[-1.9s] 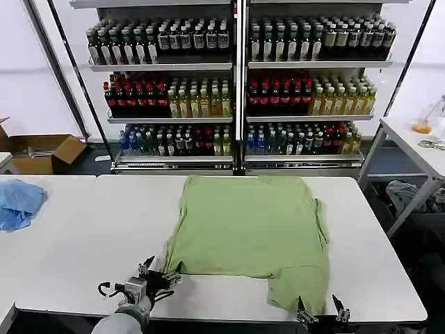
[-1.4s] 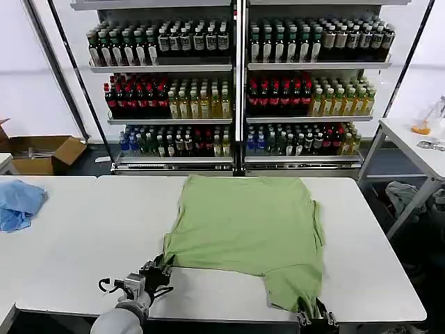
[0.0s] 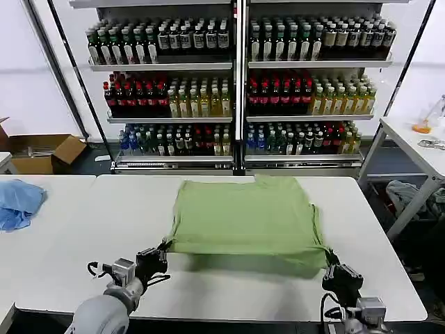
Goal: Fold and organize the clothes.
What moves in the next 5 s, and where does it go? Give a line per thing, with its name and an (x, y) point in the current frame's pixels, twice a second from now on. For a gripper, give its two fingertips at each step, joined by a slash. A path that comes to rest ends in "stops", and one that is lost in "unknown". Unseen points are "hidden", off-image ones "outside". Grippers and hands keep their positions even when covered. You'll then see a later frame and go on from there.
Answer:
green polo shirt: (248, 221) (247, 217) (247, 216) (247, 216) (247, 216) (247, 218) (248, 230) (245, 251) stops
robot's left gripper: (172, 239)/(173, 239) (171, 230)/(181, 233) (164, 227)/(186, 232) (165, 229)/(176, 231) (174, 234)/(174, 234) (178, 239)/(179, 239) (175, 254)/(175, 254) (152, 268)/(177, 275) (144, 248)/(169, 253) (156, 215)/(178, 219) (172, 201)/(192, 204)
robot's right gripper: (322, 237)/(322, 237) (301, 227)/(326, 223) (301, 231)/(326, 227) (305, 245)/(325, 244) (310, 247)/(310, 247) (314, 251)/(314, 251) (319, 274)/(319, 274) (315, 288)/(344, 284) (315, 256)/(343, 252) (295, 212)/(318, 209) (284, 192)/(304, 190)

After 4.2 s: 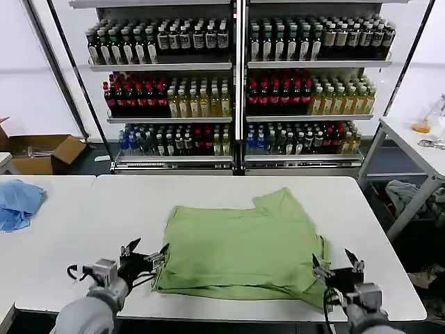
green polo shirt: (245, 252) (245, 252) (245, 252) (245, 251) (245, 249) (244, 248) (244, 250) (244, 258) (244, 263) stops
robot's left gripper: (146, 235)/(170, 238) (163, 207)/(184, 210) (171, 202)/(191, 205) (183, 208)/(183, 208) (185, 210)/(185, 210) (180, 204)/(180, 204) (178, 202)/(178, 202) (179, 221)/(180, 221) (169, 233)/(191, 238) (161, 237)/(185, 241) (171, 250)/(176, 251)
robot's right gripper: (307, 238)/(333, 234) (290, 200)/(312, 198) (282, 191)/(302, 189) (287, 196)/(287, 196) (287, 197)/(287, 197) (290, 192)/(290, 192) (300, 192)/(300, 192) (309, 219)/(309, 219) (297, 238)/(321, 235) (305, 242)/(331, 240) (308, 246)/(335, 243)

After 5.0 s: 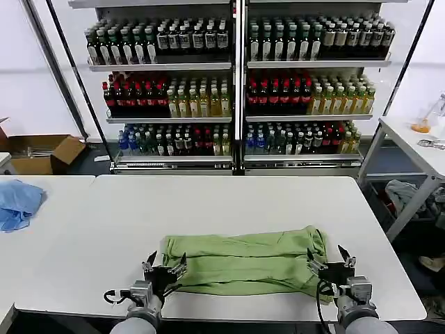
green polo shirt: (245, 264) (237, 263) (230, 263) (216, 261) (193, 259) (187, 259) (186, 259) (185, 260) (185, 260) (185, 260) (174, 257)
robot's left gripper: (171, 250)/(176, 251) (174, 255)/(175, 255) (167, 252)/(168, 252) (122, 237)/(123, 237) (107, 218)/(132, 214) (85, 220)/(113, 220) (105, 231)/(130, 231) (104, 242)/(128, 240) (117, 243)/(118, 243) (118, 244)/(118, 244) (109, 237)/(109, 237)
robot's right gripper: (308, 246)/(335, 243) (311, 245)/(337, 243) (313, 244)/(340, 242) (315, 242)/(342, 240) (318, 243)/(346, 242) (319, 244)/(347, 243) (322, 246)/(350, 245) (322, 246)/(350, 245) (322, 247)/(350, 246) (322, 245)/(351, 245) (322, 243)/(350, 242)

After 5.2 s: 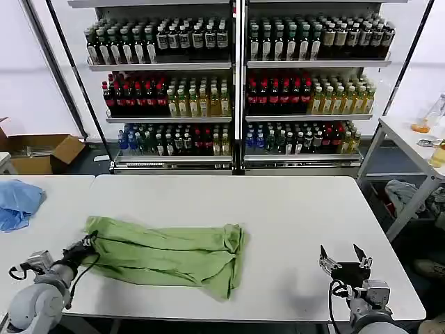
green polo shirt: (167, 255) (158, 248) (173, 250) (180, 252) (180, 253) (180, 254) (181, 254) (183, 254) (186, 254) (173, 249) (156, 243)
robot's left gripper: (97, 229)/(98, 229) (86, 205)/(86, 205) (154, 205)/(155, 205) (184, 224)/(205, 222) (187, 225)/(208, 224) (142, 231)/(164, 229) (139, 242)/(160, 239) (157, 242)/(159, 241) (159, 243)/(160, 242) (152, 237)/(152, 237) (75, 194)/(76, 194)

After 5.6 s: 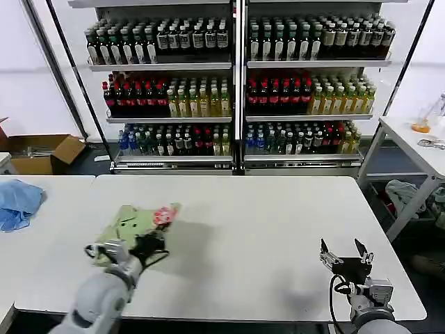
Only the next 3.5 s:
green polo shirt: (136, 235) (194, 233) (196, 235) (198, 238) (206, 238) (230, 230) (241, 226) (242, 226)
robot's left gripper: (168, 220)/(168, 220) (224, 223)/(247, 231) (201, 206)/(225, 210) (148, 209)/(172, 208) (137, 211)/(162, 210) (138, 211)/(163, 209) stops
robot's right gripper: (322, 236)/(351, 236) (317, 234)/(345, 234) (269, 233)/(293, 235) (236, 235)/(236, 235) (238, 226)/(238, 226) (257, 208)/(278, 208) (278, 193)/(299, 190) (295, 202)/(321, 199)

